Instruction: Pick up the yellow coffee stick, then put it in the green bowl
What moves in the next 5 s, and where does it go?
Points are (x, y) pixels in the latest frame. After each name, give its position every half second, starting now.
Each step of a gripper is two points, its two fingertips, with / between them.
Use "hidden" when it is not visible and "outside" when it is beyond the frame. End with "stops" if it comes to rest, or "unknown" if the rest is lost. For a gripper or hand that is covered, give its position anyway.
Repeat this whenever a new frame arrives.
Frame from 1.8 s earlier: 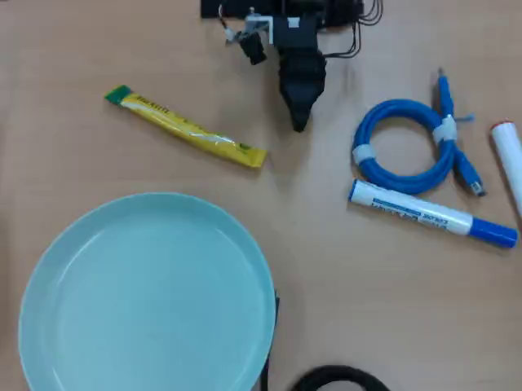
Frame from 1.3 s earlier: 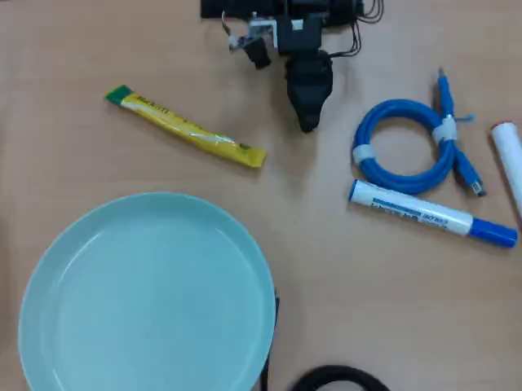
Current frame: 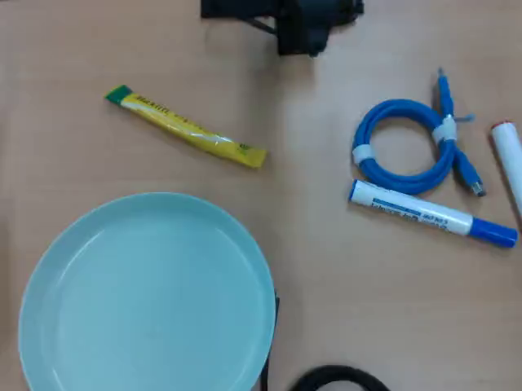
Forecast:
gripper: (311, 72)/(313, 50) (269, 39)/(295, 23) (195, 46)/(251, 32) (168, 90)/(225, 62) (161, 117)/(211, 79) (171, 134)/(215, 94) (180, 138)/(219, 97) (182, 147)/(220, 107) (179, 151)/(217, 111) (184, 147)/(208, 125) (206, 129)/(208, 128)

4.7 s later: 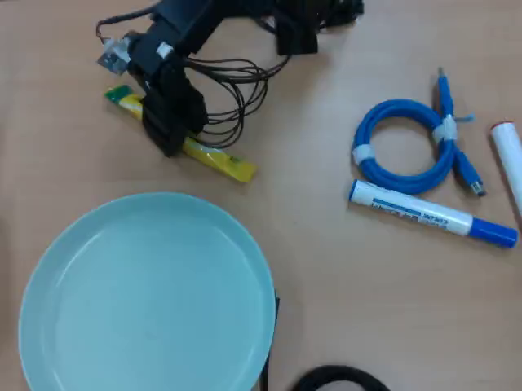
yellow coffee stick: (179, 137) (184, 130) (201, 112) (212, 97) (236, 121) (243, 181) (215, 211) (182, 247) (166, 272) (164, 291) (160, 304)
gripper: (192, 141)/(206, 128) (207, 130)/(208, 129) (209, 125)/(210, 124) (219, 116)/(220, 115) (252, 125)/(252, 124) (258, 205)/(258, 203) (230, 234)/(231, 233) (190, 270)/(191, 268) (173, 289)/(174, 287) (163, 302)/(172, 287) (157, 316)/(172, 285)

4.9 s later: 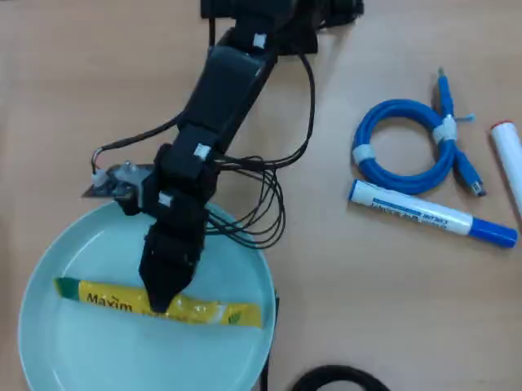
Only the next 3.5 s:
gripper: (160, 309)/(172, 286) (173, 311)/(191, 271) (208, 282)/(222, 240) (271, 226)/(273, 188) (291, 161)/(293, 127) (295, 149)/(297, 129) (303, 127)/(303, 120) (301, 122)/(301, 122)

